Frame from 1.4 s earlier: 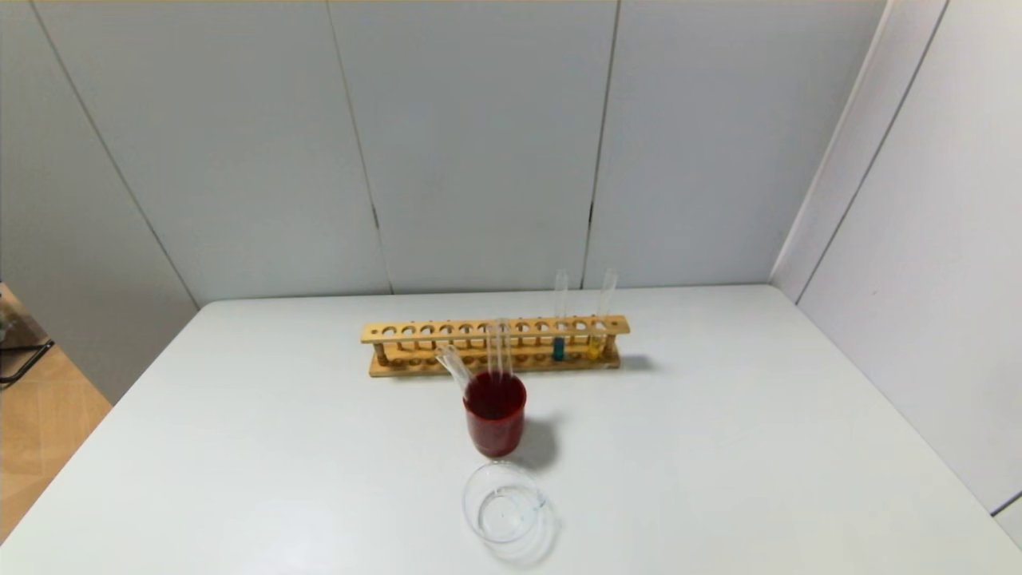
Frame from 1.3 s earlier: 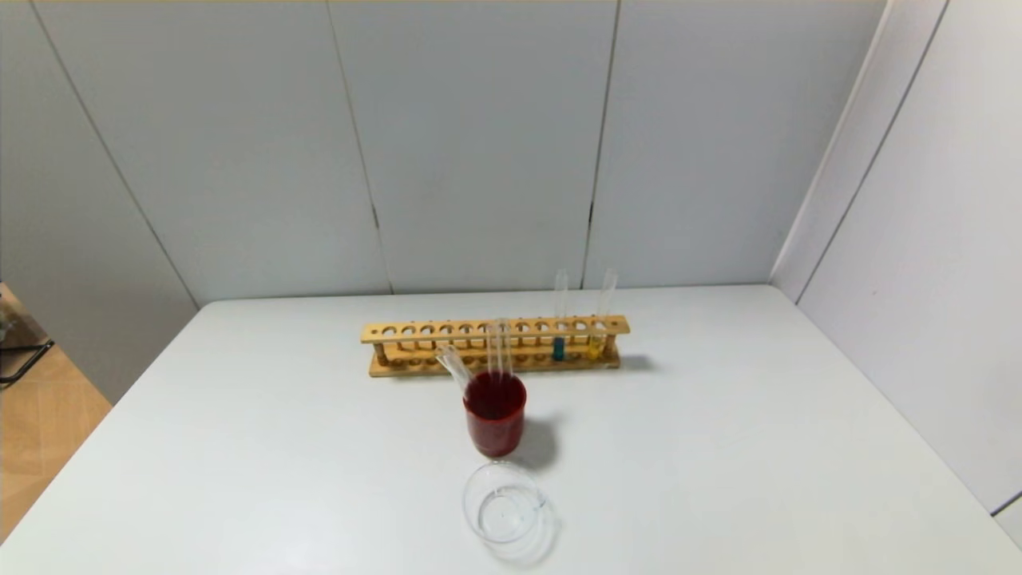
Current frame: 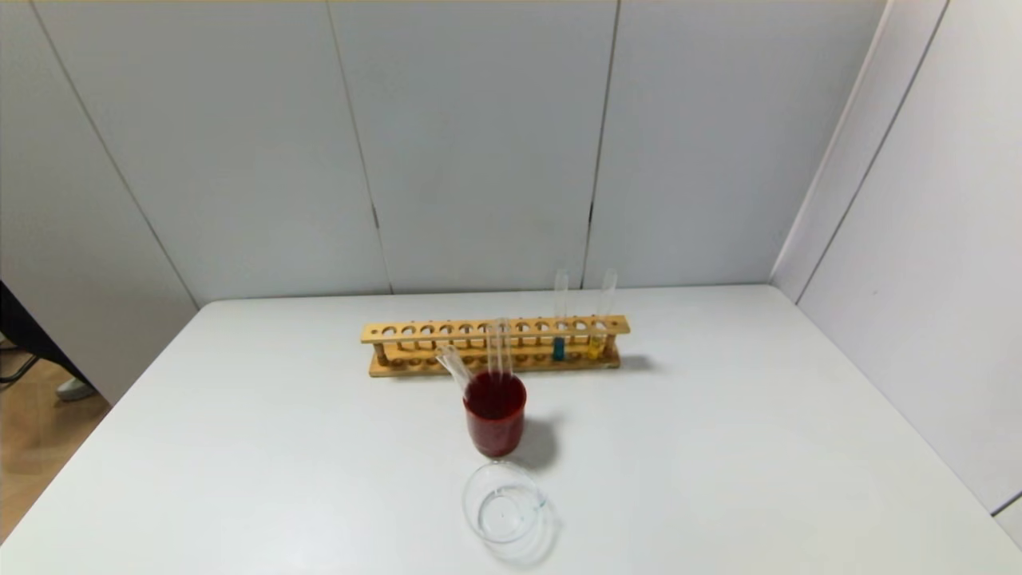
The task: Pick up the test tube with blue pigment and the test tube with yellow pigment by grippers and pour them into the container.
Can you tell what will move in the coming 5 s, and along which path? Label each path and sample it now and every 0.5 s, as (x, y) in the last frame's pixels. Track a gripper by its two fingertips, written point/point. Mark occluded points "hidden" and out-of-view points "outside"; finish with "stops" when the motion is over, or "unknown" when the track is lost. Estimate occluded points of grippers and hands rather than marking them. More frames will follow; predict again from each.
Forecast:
test tube with yellow pigment: (602, 315) (602, 315) (602, 315) (602, 315) (602, 315) (602, 315) (602, 315) (601, 314) (610, 311) (634, 307) (658, 303)
robot's right gripper: outside (823, 268)/(897, 251) (699, 300)/(757, 283) (639, 309)/(690, 288) (587, 314)/(633, 291) (582, 306)/(627, 285) (579, 306)/(614, 289) (585, 301)/(593, 297) (584, 287)/(592, 284) (619, 181)/(627, 179) (658, 180)/(667, 176)

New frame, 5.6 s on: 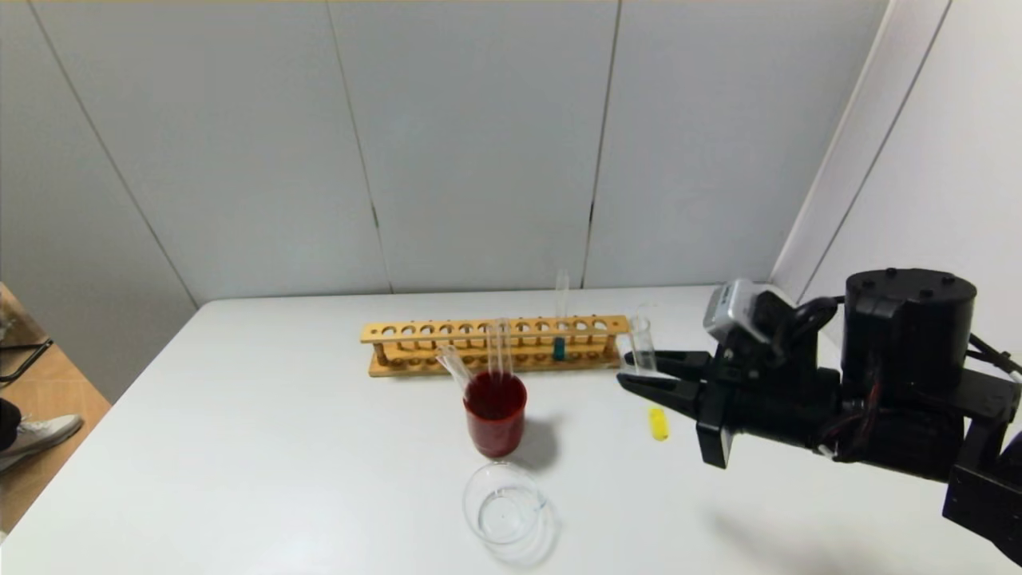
test tube with yellow pigment: (648, 379) (603, 451) (589, 463) (579, 465) (568, 466) hidden hidden hidden hidden hidden hidden
robot's right gripper: (632, 357)/(639, 345) (580, 442)/(584, 425) (584, 469)/(586, 452) (572, 472)/(572, 455) (577, 483)/(575, 467) (572, 474)/(569, 458) (575, 459)/(571, 444) (572, 447)/(567, 433) (567, 431)/(561, 418) stops

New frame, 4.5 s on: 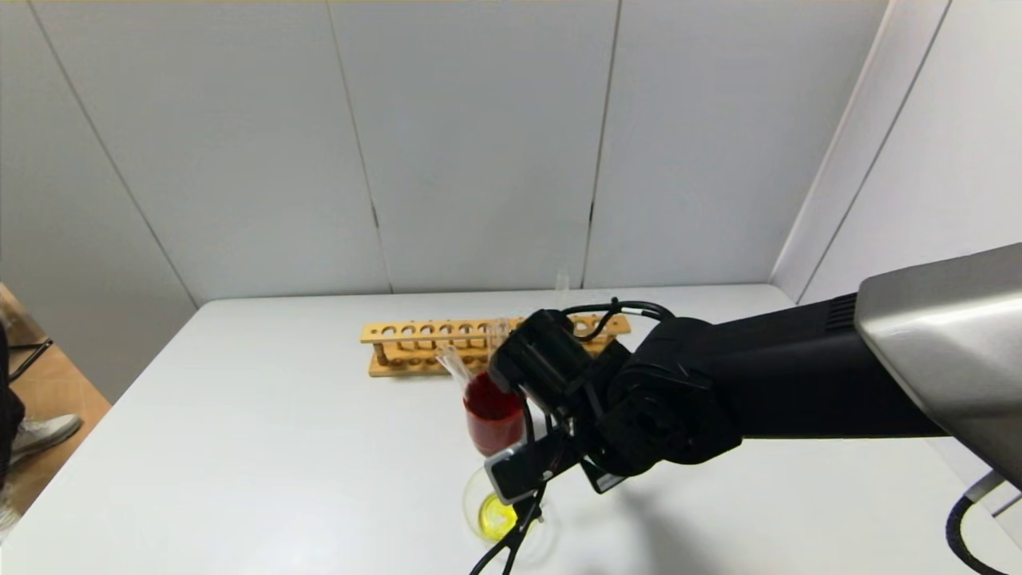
robot's right gripper: (575, 426)/(568, 413) (568, 424)/(560, 411) (562, 426)/(554, 413) (561, 434)/(552, 421) (557, 425)/(547, 413) (555, 428)/(545, 417) (556, 423)/(546, 412) (553, 418)/(543, 407) (544, 422)/(536, 409) (497, 431)/(500, 415) (469, 289)/(483, 283)

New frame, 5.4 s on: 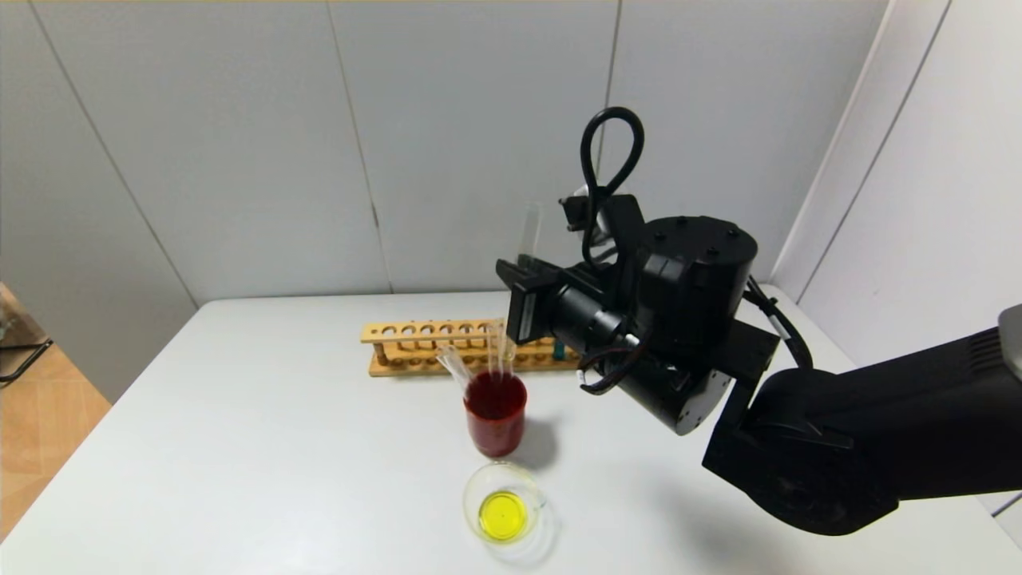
test tube with yellow pigment: (519, 284) (507, 317) (505, 336) (506, 351) (503, 362) (497, 379) (485, 409) stops
robot's right gripper: (507, 255)/(520, 253) (497, 291)/(510, 289) (491, 314)/(503, 311) (493, 327)/(505, 325) (489, 343)/(500, 339) (483, 350)/(501, 344) (464, 354)/(526, 334) (504, 303)/(577, 290) (572, 325)/(642, 317) (578, 345)/(646, 338) (559, 315)/(623, 306)

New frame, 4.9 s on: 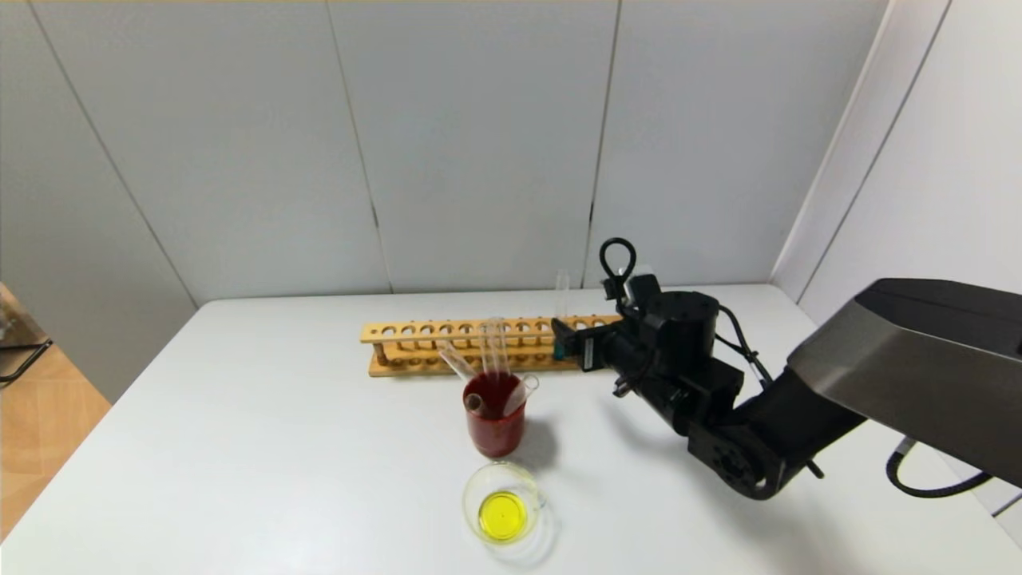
test tube with blue pigment: (560, 316) (560, 316) (560, 316) (560, 316) (564, 299) (573, 210) (614, 261) (643, 331) (632, 404) (602, 439) (577, 459)
robot's right gripper: (561, 318)/(626, 310) (548, 311)/(607, 301) (542, 304)/(595, 292) (557, 300)/(570, 297) (557, 281)/(566, 279) (565, 194)/(576, 192) (605, 186)/(617, 182) (643, 335)/(653, 323) (606, 406)/(611, 391) (576, 462)/(577, 446) (587, 453)/(585, 438)

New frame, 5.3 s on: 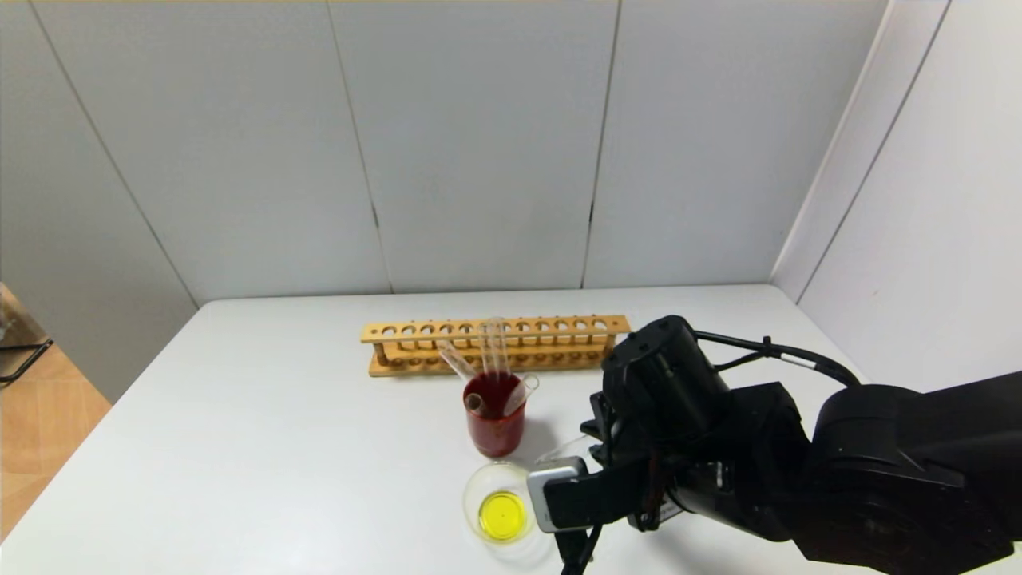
test tube with blue pigment: (572, 449) (560, 455) (555, 458) (551, 460) (548, 458) (542, 452) hidden hidden hidden hidden hidden
robot's right gripper: (591, 439)/(587, 424) (577, 441)/(572, 428) (574, 448)/(567, 435) (569, 439)/(562, 426) (572, 435)/(563, 423) (570, 434)/(562, 422) (555, 428)/(547, 416) (560, 420)/(551, 408) (552, 423)/(543, 412) (546, 418)/(537, 407) (539, 417)/(529, 406)

